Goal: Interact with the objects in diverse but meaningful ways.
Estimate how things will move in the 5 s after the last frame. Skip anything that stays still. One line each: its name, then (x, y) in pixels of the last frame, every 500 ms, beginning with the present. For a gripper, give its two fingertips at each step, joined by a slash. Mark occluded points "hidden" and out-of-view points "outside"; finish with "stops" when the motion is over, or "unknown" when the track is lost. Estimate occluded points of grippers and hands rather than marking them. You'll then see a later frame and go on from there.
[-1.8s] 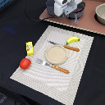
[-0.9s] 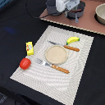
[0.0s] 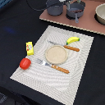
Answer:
gray frying pan: (75, 11) (75, 11) (75, 11) (75, 11) (75, 11) (75, 11) (75, 12) (75, 12) (75, 13) stops
brown toy sausage: (76, 11) (76, 11) (76, 11) (76, 11) (76, 11) (76, 11) (76, 11) (75, 12) (75, 13) stops
gripper: (70, 6)/outside (72, 3)/outside (70, 7)/(80, 1) (68, 11)/(78, 5) (68, 11)/(78, 5) (66, 13)/(76, 8) (65, 16)/(74, 11) (64, 18)/(73, 13) (67, 17)/(70, 15) (68, 16)/(68, 16) (68, 16)/(68, 16)

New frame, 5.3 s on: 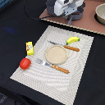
gripper: (68, 16)/(68, 16) (66, 17)/(71, 15) (65, 16)/(74, 11) (67, 11)/(77, 6) (69, 5)/(79, 0) (70, 2)/outside (69, 4)/outside (68, 12)/(81, 7) (70, 19)/(84, 15) (71, 29)/(85, 25) (71, 37)/(83, 31)

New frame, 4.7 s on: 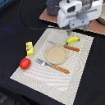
gripper: (71, 32)/(85, 28) (71, 39)/(81, 32) (72, 41)/(78, 32) (72, 39)/(76, 30) (71, 38)/(75, 29) (71, 40)/(72, 31) (72, 41)/(71, 31) (72, 41)/(71, 31) (71, 38)/(71, 34) (72, 37)/(72, 35) (73, 37)/(73, 35)

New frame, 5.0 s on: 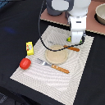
yellow toy banana: (74, 39) (82, 32) (85, 32) (80, 41) (70, 53) (58, 66) (47, 78) (46, 81) stops
gripper: (73, 37)/(73, 35) (80, 30)/(80, 28) (84, 26)/(84, 24) (79, 36)/(78, 34) (68, 50)/(69, 47) (56, 63)/(57, 60) (45, 76)/(47, 72) (43, 79)/(45, 76) (45, 82)/(49, 73) (47, 77)/(56, 60) (52, 58)/(59, 41)

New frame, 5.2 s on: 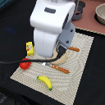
gripper: (52, 51)/(59, 36) (49, 43)/(55, 29) (46, 42)/(51, 29) (39, 52)/(45, 38) (28, 66)/(37, 52) (28, 67)/(33, 52) (36, 65)/(28, 52) (38, 64)/(24, 55) (39, 66)/(25, 58) stops

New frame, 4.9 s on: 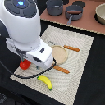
red toy tomato: (25, 64) (25, 64) (23, 64) (23, 64) (22, 63) (23, 62) hidden (34, 39) (43, 18) (49, 1) hidden
gripper: (38, 66)/(24, 59) (36, 66)/(23, 59) (32, 66)/(18, 59) (29, 67)/(17, 60) (26, 67)/(18, 62) (29, 62)/(21, 58) (30, 55)/(28, 48) (35, 44)/(36, 36) (43, 21)/(42, 15) outside outside

